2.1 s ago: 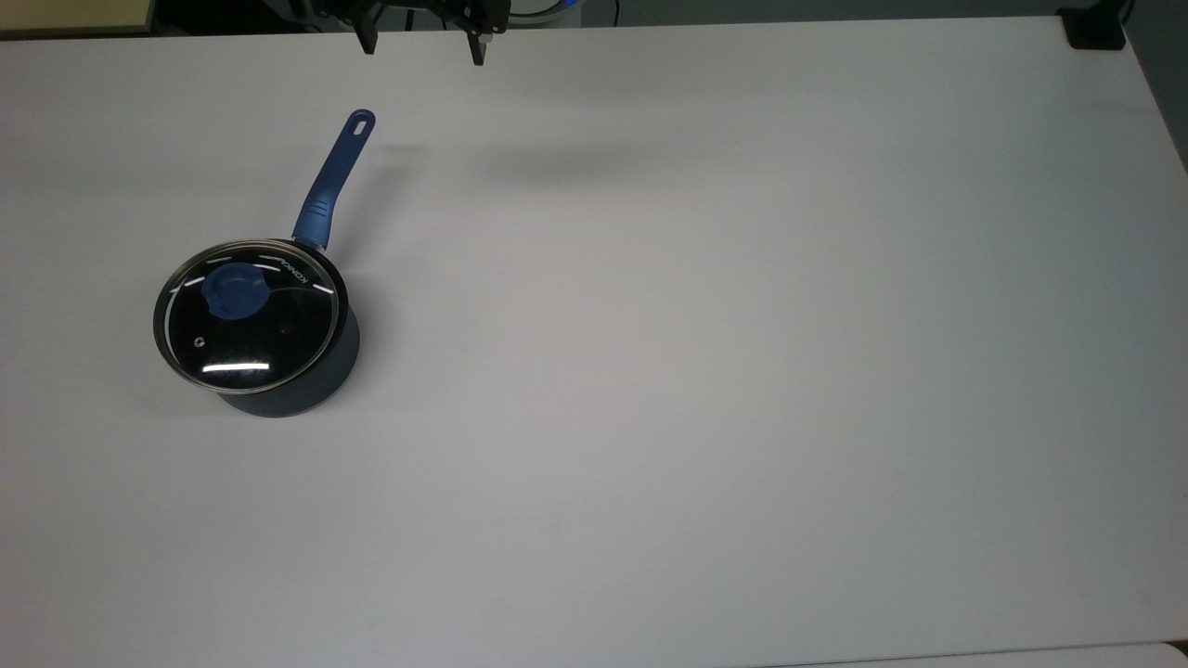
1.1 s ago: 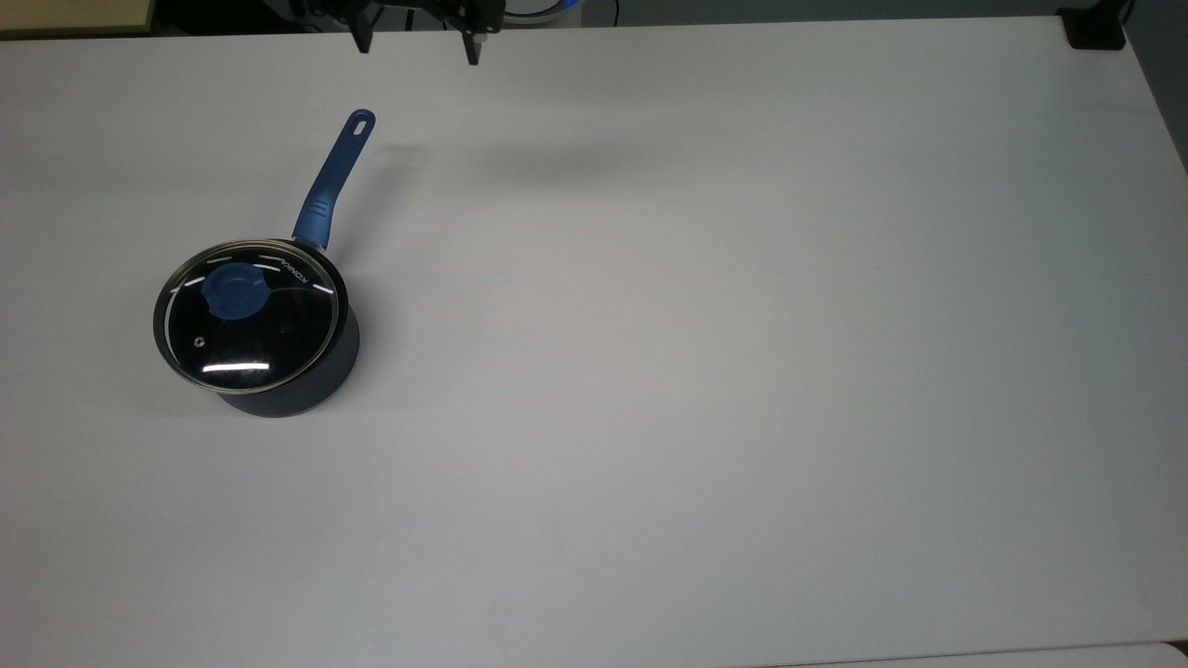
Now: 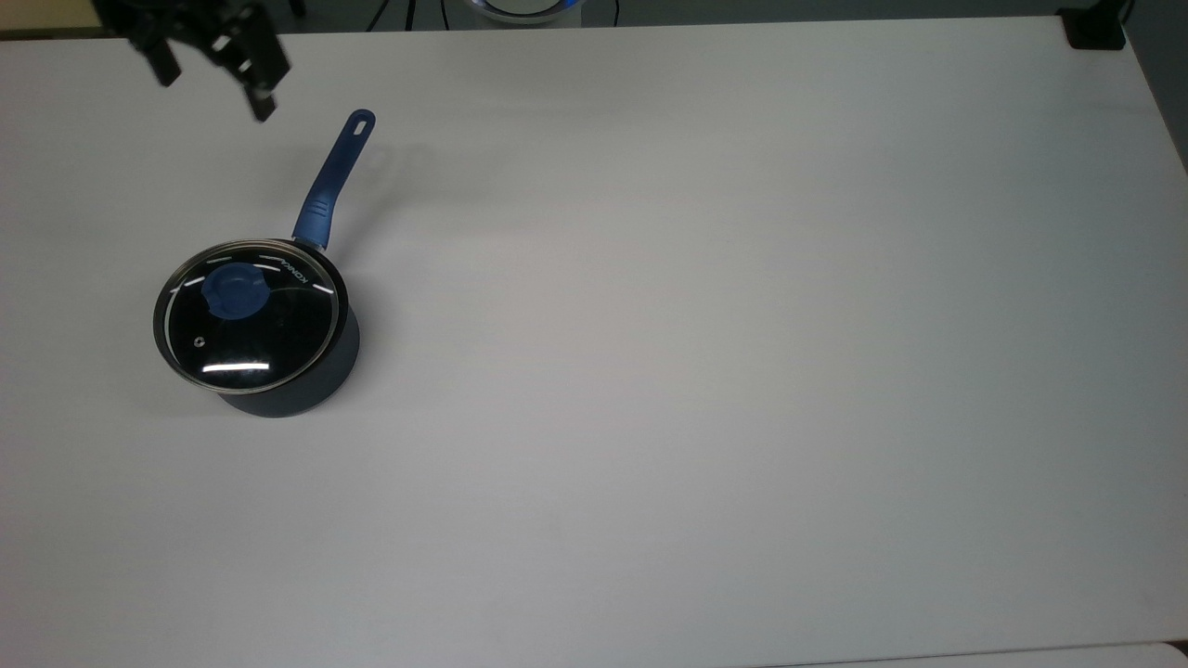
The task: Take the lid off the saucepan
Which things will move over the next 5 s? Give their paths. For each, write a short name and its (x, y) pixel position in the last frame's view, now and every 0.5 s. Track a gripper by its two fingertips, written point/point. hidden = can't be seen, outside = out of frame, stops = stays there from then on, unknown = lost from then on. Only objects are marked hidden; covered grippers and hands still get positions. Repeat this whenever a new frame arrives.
gripper: (180, 88)/(264, 120) (173, 153)/(240, 198) (206, 213)/(248, 270) (208, 249)/(247, 305) (238, 286)/(276, 340) (202, 281)/(235, 331) (202, 279)/(238, 329) (215, 286)/(254, 335) (227, 292)/(266, 341) (238, 277)/(278, 327) (245, 278)/(285, 327)

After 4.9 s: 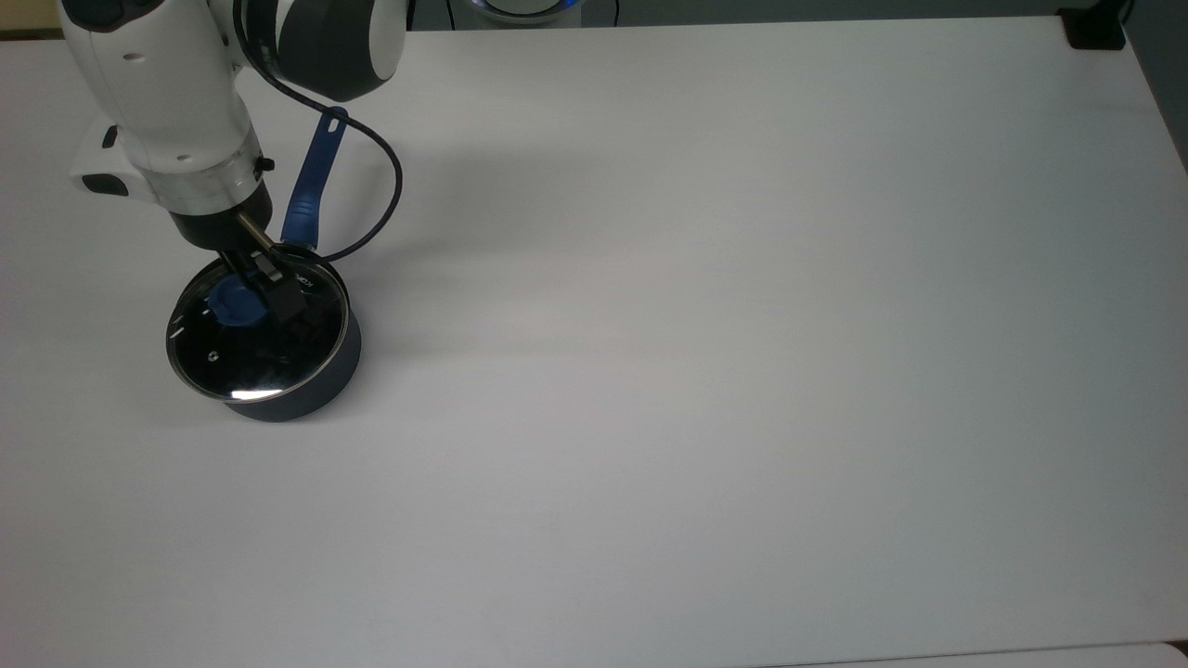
glass lid with blue knob: (256, 327) (256, 327) (256, 327) (256, 327) (256, 323) (253, 323) (249, 321) (245, 317) (247, 313) (258, 311) (295, 315)
gripper: (245, 278)/(284, 327) (243, 276)/(281, 327) (240, 275)/(278, 326) (239, 277)/(276, 327) (244, 284)/(275, 327) (242, 284)/(273, 326) (235, 281)/(267, 324) (230, 275)/(266, 315) (232, 272)/(269, 312) (232, 267)/(270, 307) (276, 277)/(319, 314)

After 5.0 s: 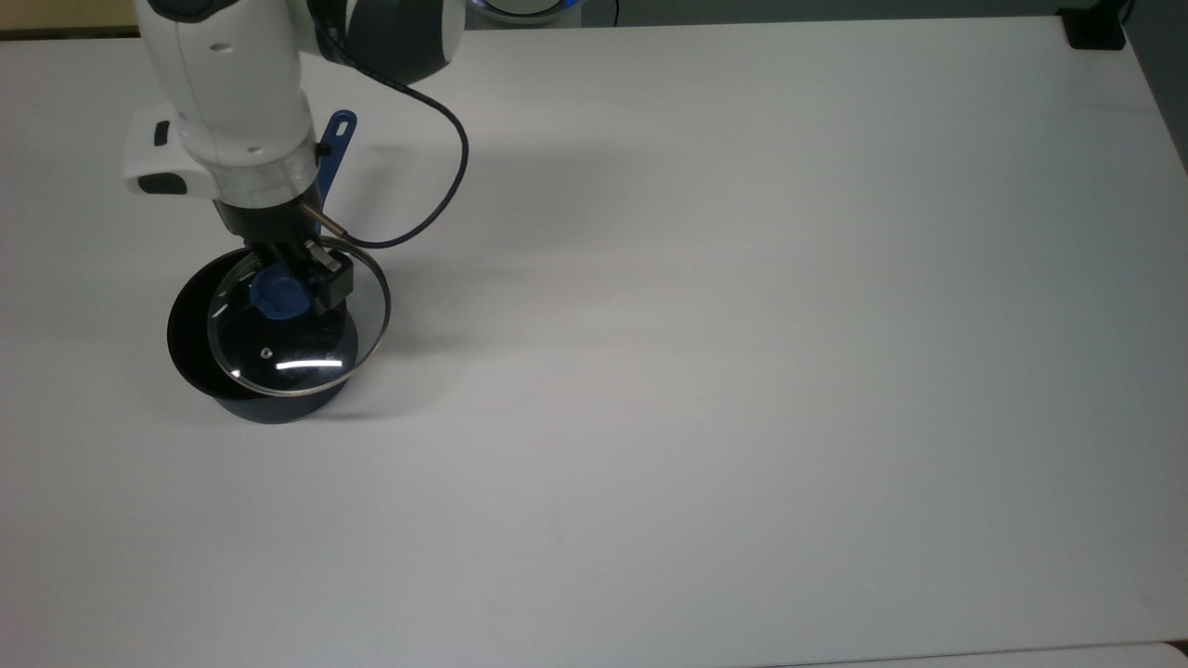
glass lid with blue knob: (297, 315) (332, 323) (376, 329) (440, 333) (484, 333) (509, 328) (530, 316) (544, 296) (558, 277) (569, 267) (574, 266)
gripper: (278, 277)/(321, 314) (310, 285)/(356, 321) (352, 293)/(400, 328) (417, 300)/(467, 334) (470, 305)/(520, 336) (494, 302)/(544, 332) (512, 292)/(562, 320) (523, 273)/(574, 299) (539, 253)/(588, 278) (561, 244)/(610, 265) (560, 243)/(610, 265)

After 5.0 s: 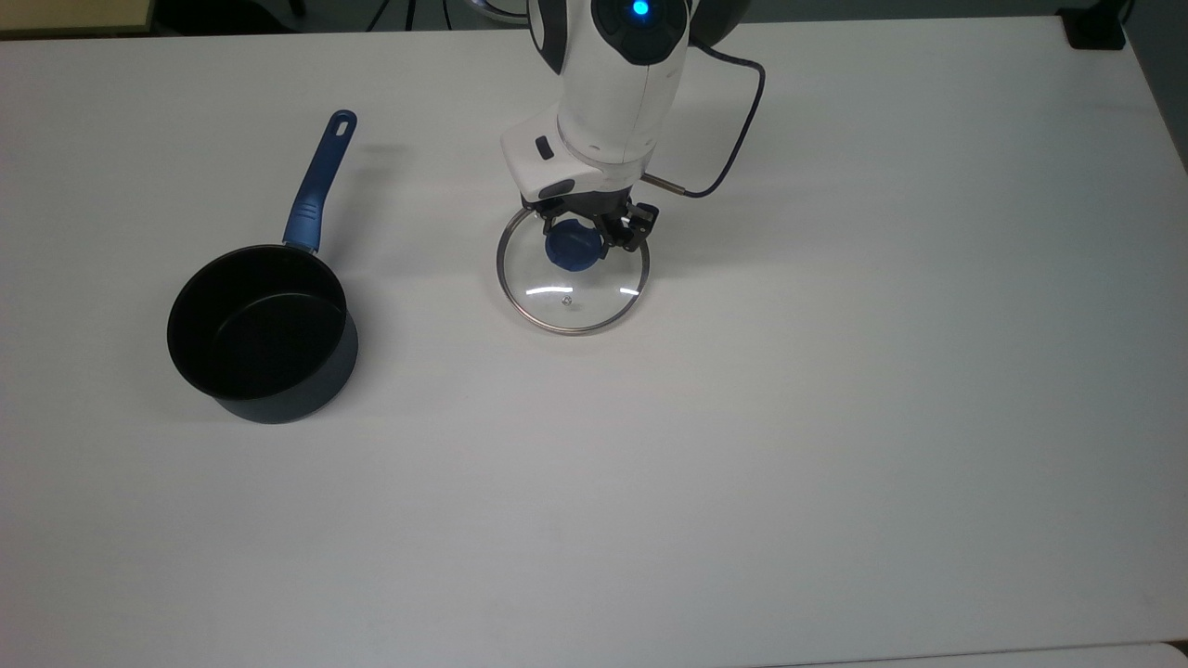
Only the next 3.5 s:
gripper: (560, 243)/(610, 265) (572, 250)/(621, 270) (570, 250)/(622, 271) (555, 244)/(628, 275) (513, 223)/(589, 259) (444, 148)/(533, 170) (345, 94)/(441, 112) (354, 95)/(450, 113)

